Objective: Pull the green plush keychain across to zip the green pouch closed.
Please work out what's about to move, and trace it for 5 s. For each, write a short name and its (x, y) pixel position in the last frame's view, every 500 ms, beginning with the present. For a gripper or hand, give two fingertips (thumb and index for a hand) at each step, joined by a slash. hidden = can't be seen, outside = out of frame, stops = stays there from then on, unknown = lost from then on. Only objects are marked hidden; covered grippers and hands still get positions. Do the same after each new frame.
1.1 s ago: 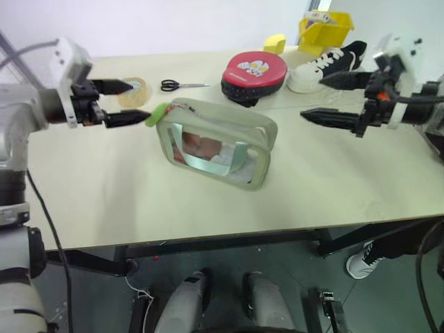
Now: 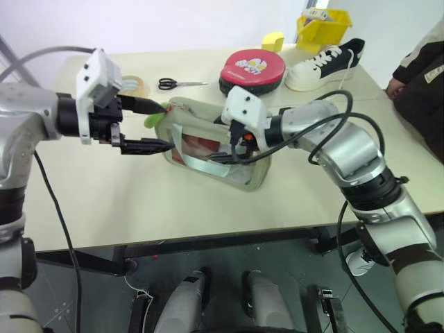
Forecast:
green pouch with clear window: (215, 143) (216, 134) (208, 128) (209, 123) (210, 119) (214, 120) stops
green plush keychain: (157, 116) (160, 101) (148, 106) (153, 103) (154, 104) (158, 104) (166, 90) (172, 73) (204, 69) (217, 94) (218, 94)
left gripper: (167, 110)/(175, 146) (151, 105)/(165, 140) (151, 109)/(166, 142) (157, 109)/(171, 142) (158, 102)/(173, 134) (124, 94)/(146, 119) (142, 86)/(157, 102) (163, 76)/(169, 83) (192, 63)/(198, 74) (181, 87)/(192, 107) (165, 100)/(172, 117)
right gripper: (213, 121)/(206, 157) (217, 114)/(216, 119) (210, 114)/(210, 121) (213, 118)/(212, 126) (219, 96)/(219, 137) (251, 99)/(243, 135) (251, 105)/(244, 129) (250, 109)/(245, 121) stops
human hand: (392, 97)/(387, 96) (402, 113)/(399, 112) (396, 106)/(392, 106) (387, 96)/(383, 96) (406, 119)/(402, 118) (406, 115)/(402, 114) (407, 114)/(403, 112) (411, 117)/(406, 116) (406, 115)/(402, 113) (396, 104)/(391, 103) (394, 104)/(390, 102)

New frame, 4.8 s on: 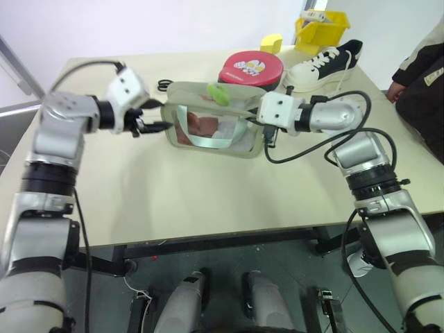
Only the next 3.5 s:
green plush keychain: (218, 94) (218, 93) (218, 91) (217, 91) (216, 95) (215, 96) (227, 89) (281, 53)
left gripper: (164, 104)/(173, 124) (166, 94)/(171, 106) (160, 88)/(172, 104) (169, 97)/(181, 113) (169, 107)/(175, 115) (169, 113)/(172, 116) stops
right gripper: (248, 111)/(245, 119) (248, 110)/(245, 118) (248, 108)/(245, 116) (249, 105)/(245, 116) (253, 90)/(245, 117) (237, 65)/(225, 102) (225, 79)/(216, 101) (283, 49)/(280, 59)
human hand: (392, 101)/(387, 99) (398, 108)/(393, 106) (396, 107)/(392, 105) (392, 101)/(388, 99) (399, 104)/(394, 103) (402, 100)/(398, 100) (398, 97)/(393, 96) outside

